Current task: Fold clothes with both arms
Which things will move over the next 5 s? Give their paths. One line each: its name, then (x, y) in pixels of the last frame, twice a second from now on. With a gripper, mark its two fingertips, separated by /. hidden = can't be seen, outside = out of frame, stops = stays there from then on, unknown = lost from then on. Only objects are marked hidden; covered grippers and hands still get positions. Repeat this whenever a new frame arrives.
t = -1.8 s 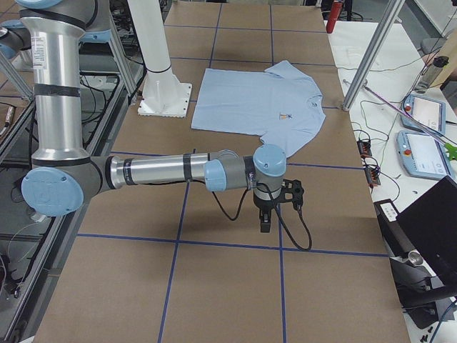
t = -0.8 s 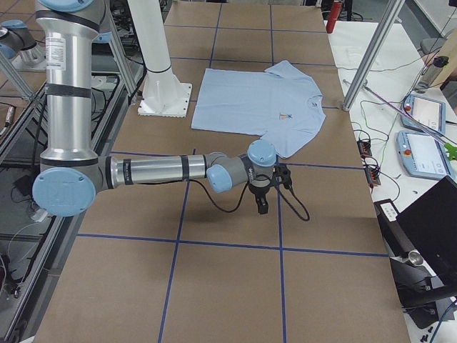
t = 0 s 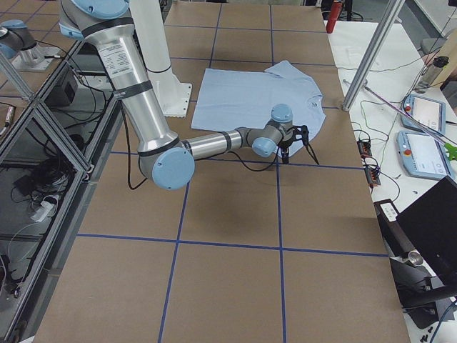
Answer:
robot's left gripper: outside outside outside outside outside/(254, 0) (271, 15)/(271, 18) (282, 39)/(283, 43) (287, 49)/(287, 54) (286, 57)/(287, 61) (284, 61)/(285, 63) (285, 63)/(285, 63)
robot's right gripper: (285, 147)/(286, 162) (286, 153)/(286, 161) (287, 145)/(287, 145) (293, 116)/(293, 116) (295, 108)/(293, 111) (287, 86)/(282, 100) (271, 75)/(265, 90) (257, 71)/(251, 88) (260, 83)/(254, 100) (264, 85)/(257, 102) (266, 85)/(259, 103)

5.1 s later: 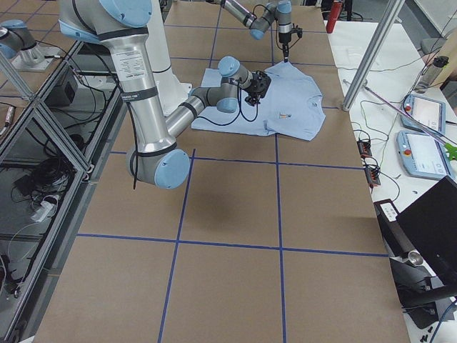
robot's left gripper: (285, 63)/(285, 63) (288, 67)/(288, 67) (291, 75)/(291, 75) (280, 78)/(283, 80) (264, 67)/(267, 66) (258, 59)/(260, 58) stops
robot's right gripper: (267, 86)/(260, 103) (276, 95)/(268, 112) (278, 100)/(270, 117) (270, 100)/(263, 117) (243, 99)/(234, 113) (217, 109)/(207, 121) (208, 113)/(197, 124) (200, 115)/(189, 126) (196, 118)/(186, 128) (195, 122)/(185, 131) (197, 122)/(188, 129)

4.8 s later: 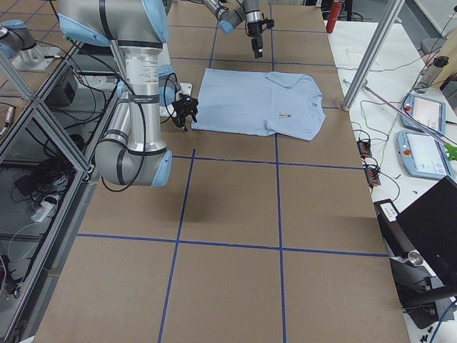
robot's left gripper: (258, 59)/(261, 58) (258, 59)/(261, 58) (257, 59)/(261, 58) (249, 55)/(254, 54) (228, 58)/(234, 58) (213, 66)/(219, 69) (206, 69)/(210, 74) (205, 69)/(209, 73) (207, 71)/(207, 71) (207, 72)/(207, 72) (216, 70)/(216, 70)
robot's right gripper: (196, 123)/(187, 131) (197, 123)/(190, 129) (195, 126)/(194, 126) (196, 121)/(195, 121) (196, 118)/(196, 118) (196, 118)/(196, 118) (197, 118)/(196, 118) (197, 118)/(197, 119) (197, 119)/(197, 119) (201, 117)/(200, 117) (215, 112)/(215, 113)

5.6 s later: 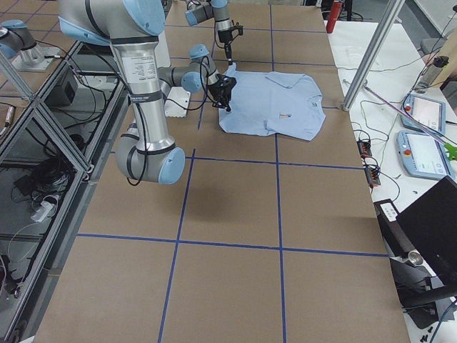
light blue t-shirt: (271, 104) (277, 104) (282, 104) (286, 104) stops
robot's left gripper: (232, 65)/(232, 66) (253, 66)/(253, 66) (279, 63)/(279, 63) (293, 65)/(293, 65) (296, 68)/(296, 68) (299, 68)/(299, 68) (299, 67)/(299, 67) (300, 67)/(300, 67) (303, 63)/(303, 64) (304, 59)/(307, 60) (299, 57)/(301, 58)
robot's right gripper: (230, 111)/(230, 111) (251, 113)/(251, 113) (276, 120)/(276, 120) (291, 128)/(291, 128) (296, 131)/(296, 131) (302, 130)/(302, 130) (307, 129)/(307, 129) (307, 131)/(307, 131) (309, 128)/(307, 131) (308, 116)/(302, 127) (279, 112)/(271, 126)

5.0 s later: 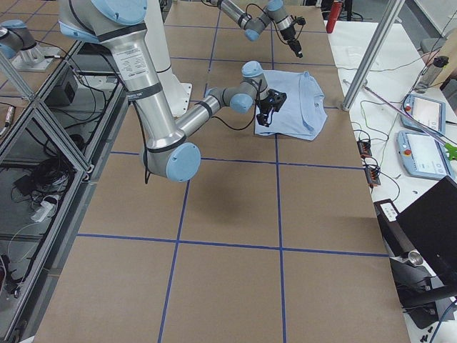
light blue t-shirt: (290, 104) (290, 104) (290, 104) (290, 104) (290, 104) (287, 105) (272, 110) (258, 115) (243, 120) (225, 122) (225, 122)
robot's left gripper: (299, 57)/(301, 58) (296, 56)/(299, 57) (296, 57)/(298, 58) (296, 57)/(298, 58) (296, 57)/(298, 58) (296, 56)/(298, 57) (295, 56)/(298, 58) (295, 56)/(298, 57) (288, 63)/(291, 63) (276, 70)/(279, 69) (254, 73)/(259, 73)
robot's right gripper: (276, 113)/(268, 126) (262, 120)/(251, 132) (266, 123)/(256, 134) (266, 126)/(257, 136) (263, 128)/(257, 135) (260, 130)/(260, 130) (256, 127)/(256, 127) (227, 127)/(227, 127) (188, 119)/(188, 119) (173, 115)/(170, 119) (198, 109)/(188, 122)

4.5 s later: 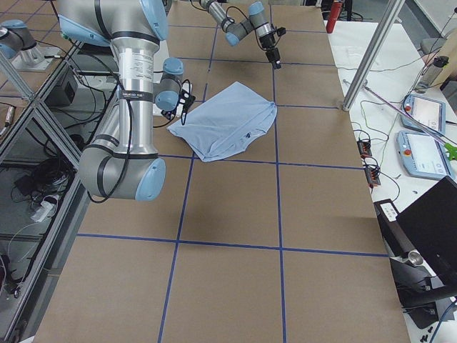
light blue t-shirt: (225, 122) (225, 122) (225, 122) (225, 122) (225, 122) (225, 122) (227, 121) (231, 119) (235, 116) (246, 111) (254, 106)
robot's left gripper: (276, 69)/(279, 69) (255, 73)/(259, 73) (244, 79)/(249, 80) (237, 83)/(242, 85) (235, 83)/(240, 86) (235, 83)/(240, 86) (235, 83)/(239, 85) (237, 84)/(237, 85) (247, 79)/(247, 79) (273, 77)/(273, 77) (300, 79)/(300, 79)
robot's right gripper: (173, 115)/(170, 119) (197, 109)/(187, 122) (226, 102)/(216, 115) (231, 104)/(220, 117) (231, 105)/(221, 118) (231, 104)/(221, 117) (232, 104)/(221, 116) (233, 106)/(223, 118) (235, 103)/(225, 116) (236, 95)/(226, 108) (237, 93)/(227, 107)

